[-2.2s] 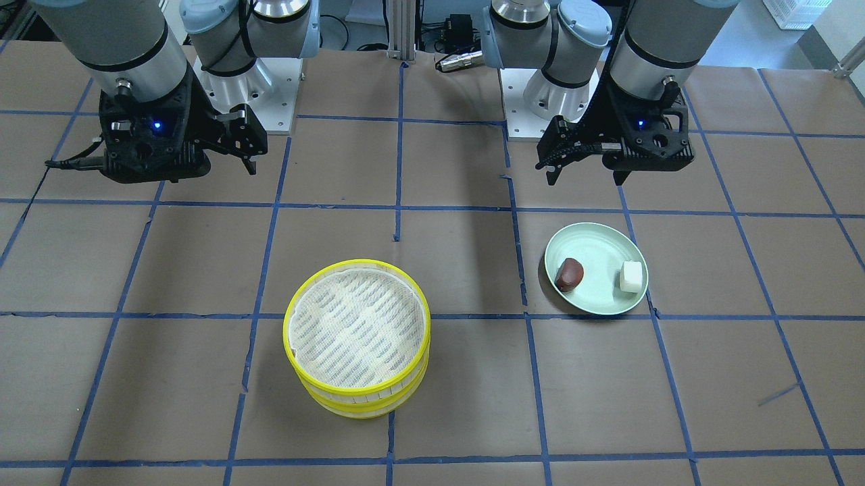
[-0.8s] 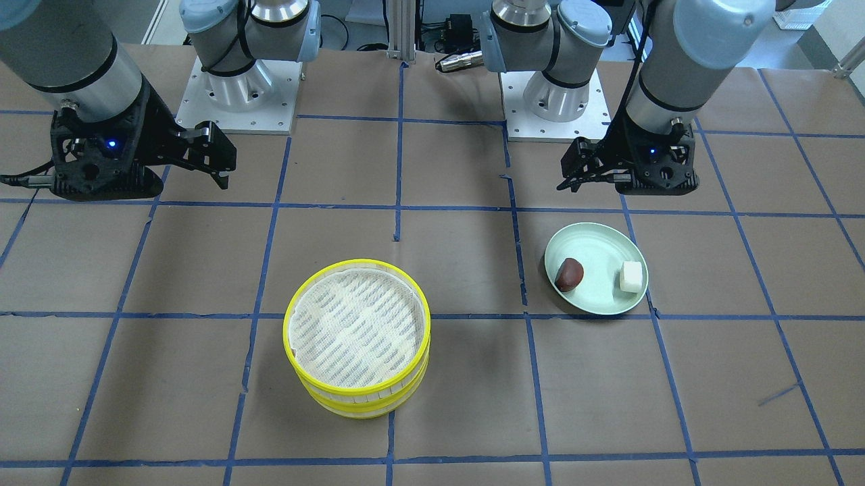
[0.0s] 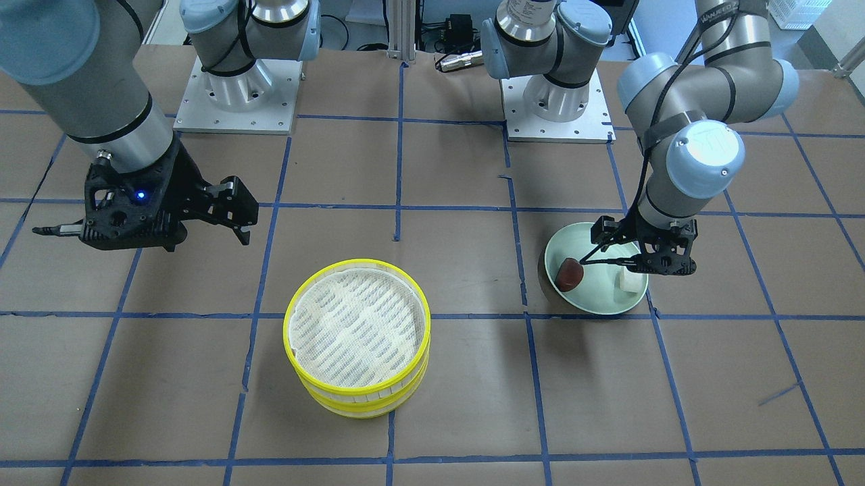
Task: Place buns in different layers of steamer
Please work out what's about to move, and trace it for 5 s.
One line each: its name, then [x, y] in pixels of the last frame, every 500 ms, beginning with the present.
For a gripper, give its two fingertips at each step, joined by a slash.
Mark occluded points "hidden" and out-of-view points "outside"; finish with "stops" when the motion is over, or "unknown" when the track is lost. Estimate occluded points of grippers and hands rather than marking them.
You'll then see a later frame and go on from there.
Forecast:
yellow-rimmed steamer layer with white liner: [357, 332] [357, 332] [357, 332] [357, 331] [357, 327] [354, 321] [260, 327] [191, 331] [186, 330] [181, 329] [233, 344]
white bun: [631, 277] hidden hidden hidden hidden [647, 288] [571, 299] [499, 315] [458, 331] [417, 347] [404, 352]
robot's left gripper: [655, 247]/[604, 244] [660, 267]/[612, 263] [657, 276]/[611, 270] [648, 280]/[619, 276] [648, 282]/[644, 282] [641, 288]/[637, 287] [559, 300]/[555, 300] [431, 325]/[427, 325] [400, 327]/[380, 327] [446, 327]/[392, 321] [541, 307]/[490, 301]
robot's right gripper: [247, 243]/[179, 249] [295, 301]/[231, 308] [310, 337]/[253, 343] [308, 340]/[274, 343] [293, 336]/[287, 337] [254, 327]/[248, 328] [140, 339]/[133, 340] [99, 334]/[92, 334] [101, 332]/[94, 333] [103, 330]/[96, 330] [153, 340]/[147, 340]

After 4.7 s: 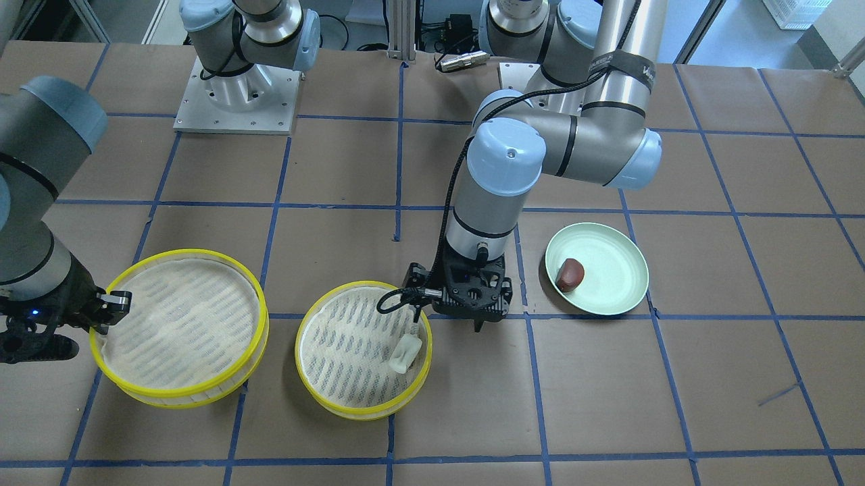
yellow-rimmed steamer layer with white liner: [180, 328] [256, 351] [309, 356] [348, 351] [360, 341] stops
brown bun: [570, 274] hidden hidden [570, 274] [570, 274] [570, 274] [572, 276] [576, 281] [557, 288] [504, 300] [406, 323]
robot's left gripper: [480, 327]/[425, 318] [570, 294]/[520, 290] [617, 273]/[570, 272] [618, 279]/[571, 278] [607, 282]/[561, 280] [595, 278]/[558, 277] [582, 275]/[561, 274] [582, 281]/[578, 281] [566, 287]/[562, 287] [485, 300]/[481, 301] [414, 323]/[411, 324]
robot's right gripper: [111, 331]/[105, 331] [182, 343]/[176, 342] [262, 342]/[257, 341] [295, 334]/[290, 333] [296, 329]/[291, 328] [297, 324]/[292, 323] [298, 326]/[290, 325] [303, 333]/[261, 326] [258, 278]/[194, 270] [233, 211]/[161, 212] [221, 196]/[148, 195]

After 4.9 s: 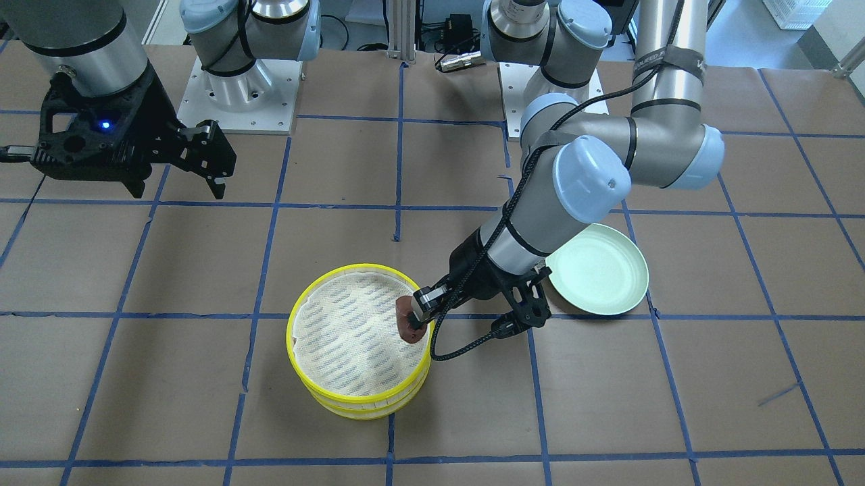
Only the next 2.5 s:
brown bun: [408, 319] [393, 349] [383, 369] stops
robot's left gripper: [421, 320]/[418, 321] [421, 317]/[387, 333] [459, 326]/[408, 324] [545, 297]/[490, 288] [592, 223]/[532, 217] [601, 191]/[540, 186]

